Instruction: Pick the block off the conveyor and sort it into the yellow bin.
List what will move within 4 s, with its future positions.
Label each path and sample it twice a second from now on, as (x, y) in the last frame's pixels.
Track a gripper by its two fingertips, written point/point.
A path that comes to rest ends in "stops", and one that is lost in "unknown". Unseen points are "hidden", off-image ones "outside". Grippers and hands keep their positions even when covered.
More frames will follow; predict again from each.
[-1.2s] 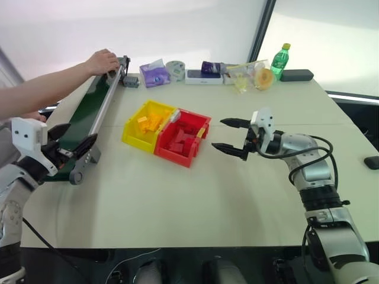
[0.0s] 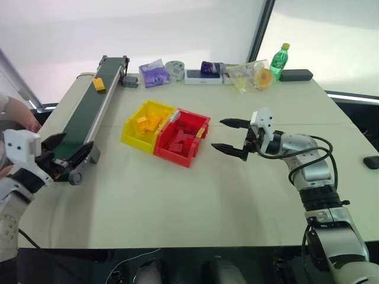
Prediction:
yellow block: (99, 85) (93, 95) (87, 105) (82, 117) (74, 131) (88, 128) (119, 111) (138, 110) (138, 122)
left gripper: (66, 133)/(94, 141) (46, 139)/(76, 144) (26, 143)/(59, 143) (22, 156)/(55, 151) (30, 146)/(62, 143) (63, 127)/(90, 126) (106, 110)/(126, 110) (125, 106)/(142, 108) (110, 111)/(133, 118)

